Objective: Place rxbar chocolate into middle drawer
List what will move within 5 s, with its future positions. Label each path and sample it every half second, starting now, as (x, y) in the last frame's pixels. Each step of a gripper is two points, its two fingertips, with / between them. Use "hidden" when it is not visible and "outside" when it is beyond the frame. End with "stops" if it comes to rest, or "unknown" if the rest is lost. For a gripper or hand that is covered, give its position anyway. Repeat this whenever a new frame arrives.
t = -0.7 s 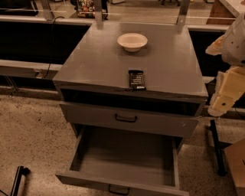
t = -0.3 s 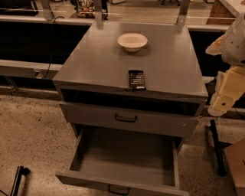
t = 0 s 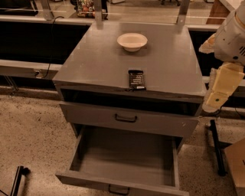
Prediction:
black rxbar chocolate bar: (137, 80) (137, 80) (137, 80) (137, 80) (137, 80) (137, 80) (137, 80) (137, 79) (137, 77) (137, 66) (139, 74)
robot gripper with yellow fingers: (208, 109)/(200, 50) (179, 99)/(177, 52) (158, 97)/(159, 55) (145, 98)/(146, 59) (138, 99)/(140, 62) (134, 99)/(136, 65) (133, 96)/(135, 69) (134, 91)/(134, 71) (133, 87)/(133, 69) (133, 77)/(131, 57) (133, 84)/(133, 64)

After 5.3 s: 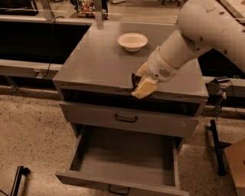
black rxbar chocolate bar: (142, 84) (140, 96) (139, 109) (138, 122) (137, 136) (135, 151) (132, 163) (129, 161) (129, 159) (130, 156) (128, 154)
robot gripper with yellow fingers: (134, 94)/(136, 75) (132, 107)/(136, 87) (131, 120)/(136, 100) (129, 133)/(136, 113) (127, 147)/(136, 128) (126, 160)/(135, 142) (123, 171)/(132, 154) (121, 170)/(129, 154) (121, 167)/(130, 152) (122, 163)/(131, 150) (119, 161)/(128, 148)

